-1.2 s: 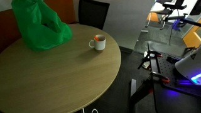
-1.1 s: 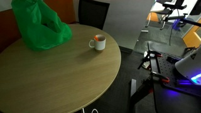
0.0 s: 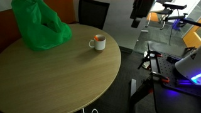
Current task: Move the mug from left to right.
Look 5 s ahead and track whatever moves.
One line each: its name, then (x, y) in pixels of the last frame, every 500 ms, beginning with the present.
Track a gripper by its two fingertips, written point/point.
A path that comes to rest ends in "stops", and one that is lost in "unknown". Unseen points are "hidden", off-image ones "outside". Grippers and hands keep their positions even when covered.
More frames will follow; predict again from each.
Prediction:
white mug: (99, 42) (99, 42) (99, 42) (99, 42) (99, 43) (101, 43) (102, 43) (99, 47) (95, 51) (94, 53) (94, 55)
gripper: (131, 18)/(134, 26) (107, 30)/(103, 37) (99, 36)/(95, 44) (100, 38)/(97, 45) (102, 41)/(99, 48) (102, 44)/(100, 47) (101, 44)/(101, 45) (98, 47)/(98, 47) (94, 52)/(93, 53) (93, 55)/(92, 56) (93, 54)/(92, 57)

